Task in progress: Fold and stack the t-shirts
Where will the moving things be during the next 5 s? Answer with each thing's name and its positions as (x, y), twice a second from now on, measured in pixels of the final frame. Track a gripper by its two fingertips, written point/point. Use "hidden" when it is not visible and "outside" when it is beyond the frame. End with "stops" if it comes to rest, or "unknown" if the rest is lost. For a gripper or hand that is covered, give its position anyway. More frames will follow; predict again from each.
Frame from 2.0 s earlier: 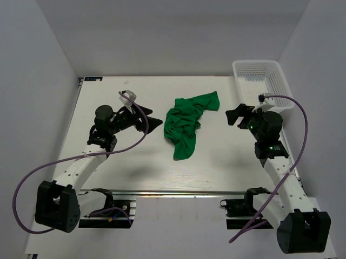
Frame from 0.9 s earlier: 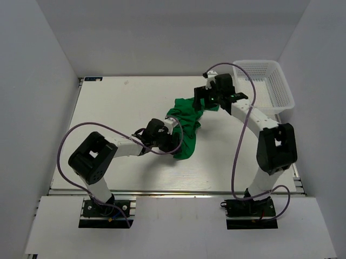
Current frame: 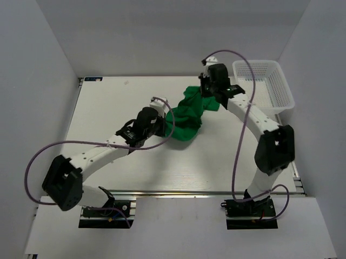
green t-shirt: (190, 112) (189, 96) (192, 101) (194, 119) (191, 138) (182, 126) stops
robot's left gripper: (167, 125)/(167, 125) (124, 91)/(124, 91) (89, 80)/(89, 80) (88, 83)/(88, 83) (126, 103)/(126, 103) (117, 99)/(133, 98) (117, 119)/(133, 115) (126, 161)/(141, 157) (132, 165)/(140, 163) (138, 160)/(138, 160) (137, 161)/(137, 161)
robot's right gripper: (201, 90)/(201, 90) (249, 48)/(249, 48) (293, 41)/(293, 41) (288, 58)/(288, 58) (221, 86)/(221, 86) (204, 86)/(219, 85) (210, 92)/(227, 93) (213, 126)/(229, 129) (215, 131)/(231, 134) (219, 150)/(236, 154) (224, 158)/(236, 162)

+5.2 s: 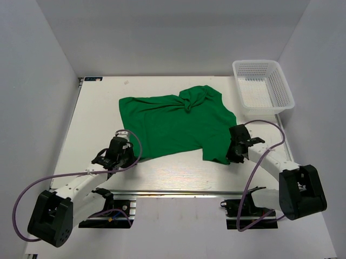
green t-shirt: (180, 125) (183, 117) (193, 109) (205, 115) (205, 141) (190, 153) (180, 150) (179, 146) (179, 149) (180, 152) (180, 153)
robot's left gripper: (137, 161)/(137, 161) (128, 120)/(128, 120) (106, 81)/(106, 81) (82, 75)/(82, 75) (62, 91)/(62, 91) (124, 83)/(124, 83) (129, 107)/(129, 107) (128, 103)/(128, 103) (125, 111)/(125, 111) (122, 124)/(122, 124) (109, 134)/(125, 130)
robot's right gripper: (229, 160)/(229, 160) (245, 108)/(245, 108) (288, 62)/(288, 62) outside outside (253, 72)/(253, 72) (222, 96)/(222, 96) (221, 96)/(221, 96) (224, 122)/(224, 122) (223, 135)/(223, 135) (218, 150)/(227, 153)

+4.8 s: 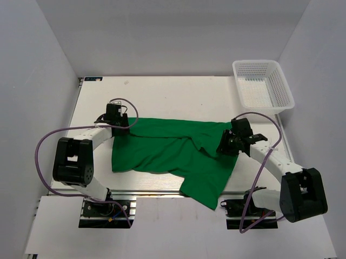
green t-shirt: (180, 153) (180, 153) (180, 153) (178, 152) (178, 137) (177, 130) stops
robot's left gripper: (114, 133)/(126, 131) (114, 119)/(130, 115) (130, 131)/(144, 128) (122, 135)/(137, 132) (124, 125)/(138, 122) (121, 114)/(136, 111) (122, 135)/(137, 131) (119, 155)/(133, 148) (116, 160)/(126, 154) (121, 155)/(121, 155) (122, 152)/(122, 152)
robot's right gripper: (217, 150)/(223, 152) (216, 135)/(231, 139) (210, 138)/(225, 142) (212, 136)/(227, 141) (210, 115)/(224, 119) (210, 106)/(225, 108) (209, 115)/(224, 116) (210, 133)/(225, 135) (214, 148)/(228, 150) (211, 163)/(226, 167) (210, 165)/(219, 168)

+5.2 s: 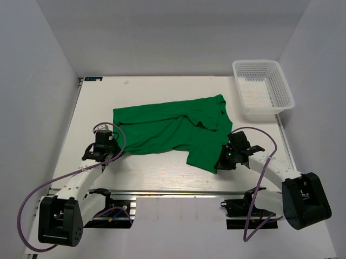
green t-shirt: (177, 130) (178, 137) (176, 137) (174, 134) (174, 128) (173, 126) (173, 126) (172, 126) (171, 132) (169, 142) (169, 142)
robot's left gripper: (122, 152)/(122, 152) (116, 158)/(116, 158) (118, 156)/(118, 156) (120, 142)/(120, 142) (111, 135)/(111, 135) (110, 126)/(115, 122) (106, 116)/(119, 107) (127, 126)/(139, 120) (148, 167)/(159, 164) (169, 168)/(177, 173) (141, 149)/(157, 148)
robot's right gripper: (215, 167)/(215, 167) (224, 172)/(224, 172) (223, 167)/(223, 167) (218, 140)/(218, 140) (223, 125)/(223, 125) (218, 111)/(218, 111) (212, 106)/(224, 110) (204, 124)/(217, 129) (194, 99)/(205, 104) (174, 93)/(184, 93) (174, 119)/(188, 117)

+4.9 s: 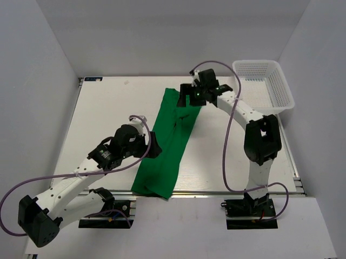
green t-shirt: (169, 142) (174, 136) (188, 122) (191, 118) (191, 118) (191, 119) (190, 120) (190, 125) (189, 122) (189, 114) (189, 110)
robot's left gripper: (146, 149)/(161, 150) (130, 154)/(147, 151) (135, 151)/(151, 148) (138, 149)/(154, 147) (148, 154)/(162, 154) (166, 158)/(177, 161) (175, 161)/(180, 162) (174, 171)/(174, 171) (180, 159)/(180, 159) (175, 134)/(175, 134) (174, 114)/(174, 114)
robot's right gripper: (177, 106)/(190, 105) (171, 130)/(186, 130) (189, 104)/(202, 104) (188, 117)/(203, 113) (202, 154)/(219, 153) (205, 156)/(215, 157) (207, 161)/(207, 161) (209, 162)/(209, 162) (207, 158)/(207, 158) (205, 133)/(205, 133) (204, 111)/(204, 111)

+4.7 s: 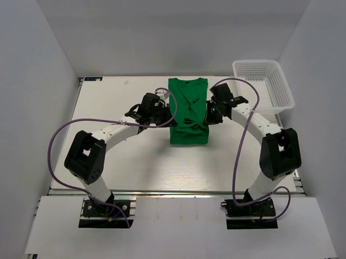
green t-shirt: (189, 111) (189, 109) (188, 108) (188, 108) (188, 108) (188, 111) (188, 123) (190, 140) (190, 146) (188, 143) (187, 142)
robot's left gripper: (176, 124)/(176, 124) (174, 111)/(174, 111) (162, 104)/(174, 100) (164, 123)/(176, 122) (168, 133)/(179, 133) (177, 136)/(177, 136) (178, 155)/(178, 155) (179, 167)/(179, 167) (177, 166)/(177, 166) (175, 146)/(175, 146) (171, 137)/(171, 137)
robot's right gripper: (204, 124)/(204, 124) (204, 108)/(204, 108) (194, 96)/(205, 101) (196, 122)/(208, 125) (200, 129)/(209, 134) (204, 135)/(204, 135) (206, 149)/(206, 149) (213, 158)/(213, 158) (211, 157)/(211, 157) (207, 143)/(207, 143) (203, 131)/(203, 131)

